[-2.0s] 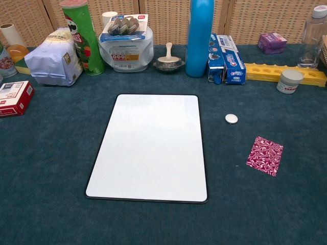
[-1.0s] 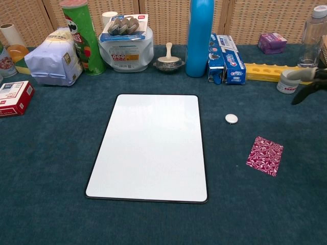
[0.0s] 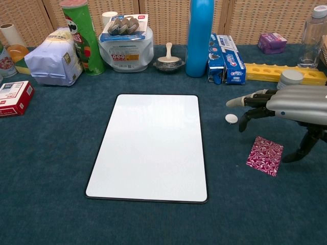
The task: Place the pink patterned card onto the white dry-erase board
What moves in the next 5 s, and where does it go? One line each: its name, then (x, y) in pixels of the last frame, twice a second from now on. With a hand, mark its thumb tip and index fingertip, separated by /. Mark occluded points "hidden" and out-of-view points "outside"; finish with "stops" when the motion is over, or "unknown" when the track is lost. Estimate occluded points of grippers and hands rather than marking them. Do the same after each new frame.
pink patterned card: (265, 156) (265, 156) (265, 156) (265, 156) (264, 156) (263, 156) (263, 156) (254, 147) (200, 124) (160, 138) (149, 138)
silver five-fingered robot hand: (283, 160)/(241, 131) (273, 160)/(234, 134) (282, 161)/(243, 136) (284, 162)/(246, 139) (279, 163)/(247, 143) (277, 164)/(249, 146) (275, 164)/(250, 149) (267, 156)/(242, 141) (211, 133)/(188, 116) (171, 148)/(151, 129) (186, 131)/(154, 95)

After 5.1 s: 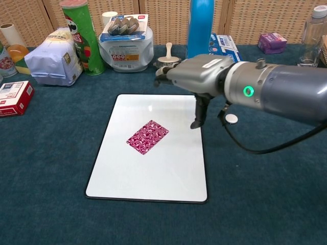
white round magnet: (231, 118) (231, 118) (231, 118) (231, 118) (231, 118) (232, 118) (227, 119) (199, 124) (164, 130) (152, 129) (148, 134)
silver five-fingered robot hand: (192, 127)/(156, 85) (231, 120)/(212, 99) (230, 122)/(215, 106) (235, 125)/(222, 110) (236, 126)/(224, 113) (234, 126)/(224, 113) (230, 126)/(223, 115) (201, 131)/(194, 119) (167, 138)/(160, 125) (154, 137)/(148, 124) (151, 140)/(143, 125)

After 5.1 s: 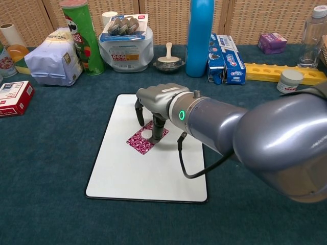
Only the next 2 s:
silver five-fingered robot hand: (151, 141)/(142, 126) (146, 142)/(127, 109) (209, 97)/(178, 37) (273, 72)/(248, 3) outside

